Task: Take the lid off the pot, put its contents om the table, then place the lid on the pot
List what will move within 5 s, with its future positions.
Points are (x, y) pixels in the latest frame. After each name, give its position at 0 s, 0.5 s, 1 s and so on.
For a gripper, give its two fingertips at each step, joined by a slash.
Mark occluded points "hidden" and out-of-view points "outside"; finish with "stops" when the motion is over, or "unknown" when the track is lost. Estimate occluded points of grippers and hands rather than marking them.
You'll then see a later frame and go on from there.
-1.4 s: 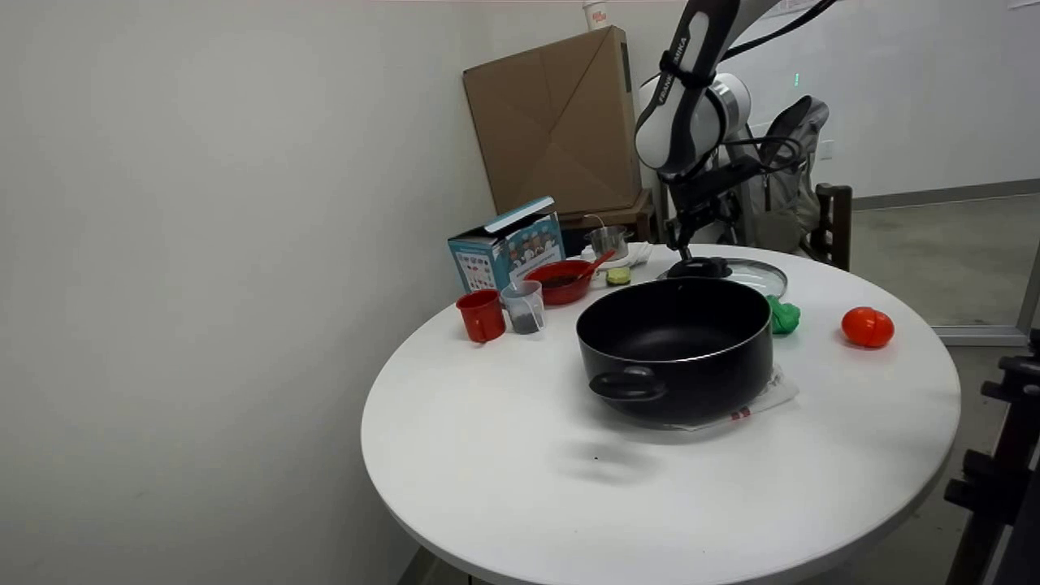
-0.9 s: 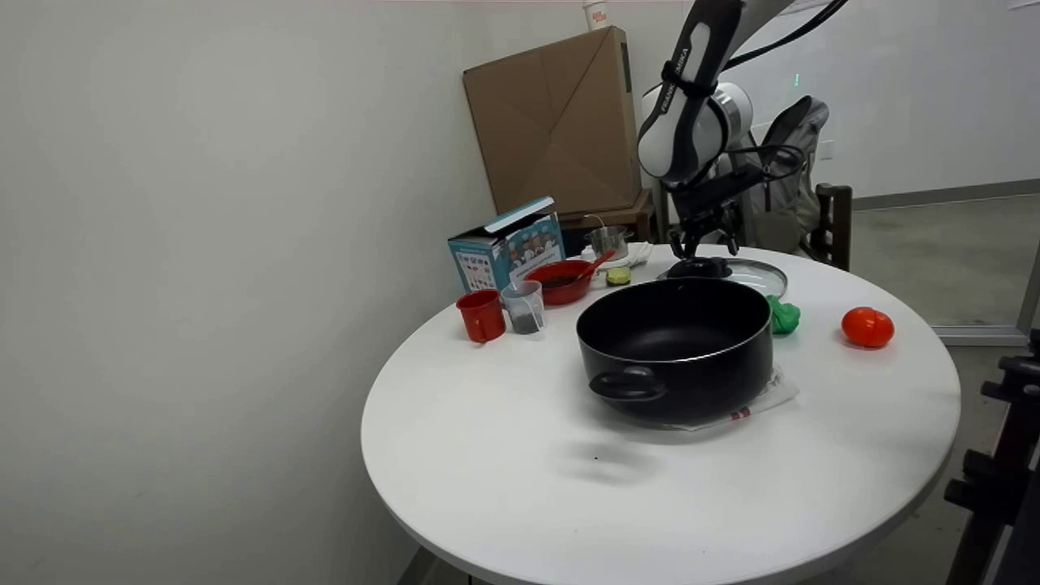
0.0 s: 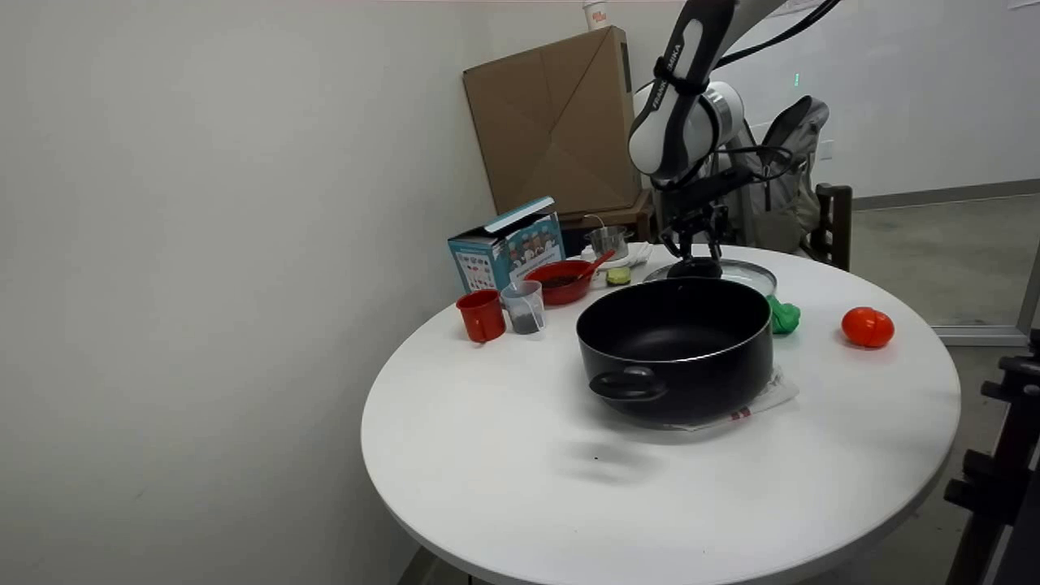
glass lid with black knob: (710, 280) (692, 254) (660, 192) (631, 166) (638, 202) (679, 236) (701, 246) (702, 260) (701, 275) (683, 286) (670, 293)
gripper: (716, 260)/(696, 270) (701, 230)/(680, 239) (670, 166)/(648, 174) (637, 134)/(615, 144) (636, 170)/(618, 186) (666, 201)/(653, 221) (679, 210)/(671, 233) (678, 225)/(671, 249) (676, 237)/(669, 261) (660, 248)/(652, 272) (649, 255)/(641, 279)

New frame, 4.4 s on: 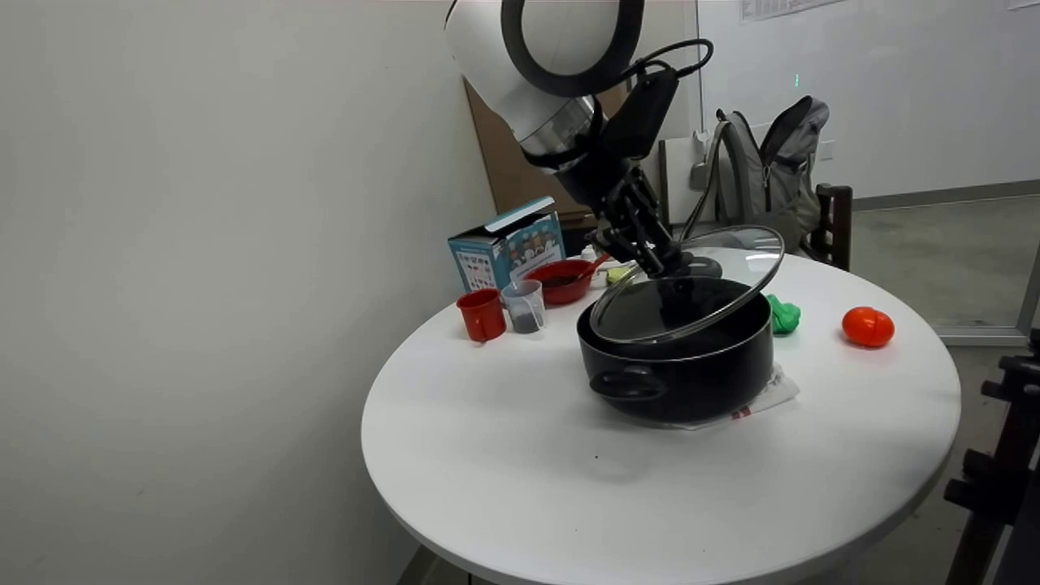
glass lid with black knob: (686, 284) (672, 292) (667, 295) (661, 300) (653, 308) (650, 311) (653, 309) stops
black pot with two handles: (674, 346) (674, 346) (671, 345) (664, 345) (654, 345) (650, 343) (653, 341) (655, 339) stops
white cloth with red stripes: (705, 390) (705, 390) (703, 390) (695, 390) (682, 389) (677, 387) (679, 384) (682, 381) (684, 379) stops
gripper: (663, 246)/(656, 270) (650, 254)/(642, 278) (646, 258)/(639, 281) (636, 265)/(626, 289) (634, 273)/(624, 296) (641, 275)/(628, 295) (643, 276)/(628, 294) (647, 271)/(632, 289) stops

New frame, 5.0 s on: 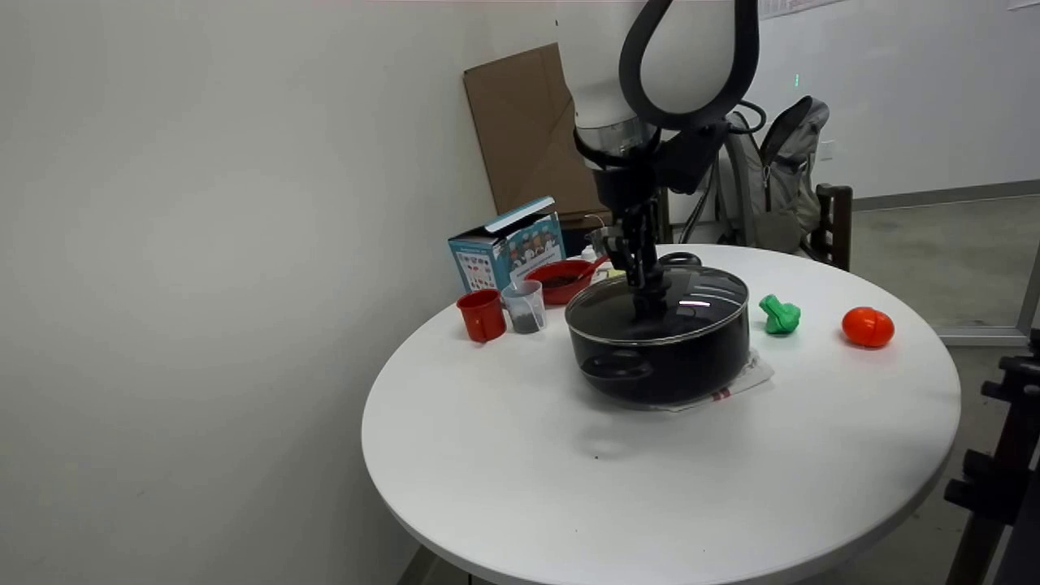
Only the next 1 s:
gripper: (647, 267)/(636, 286) (660, 256)/(639, 293) (662, 230)/(631, 258)

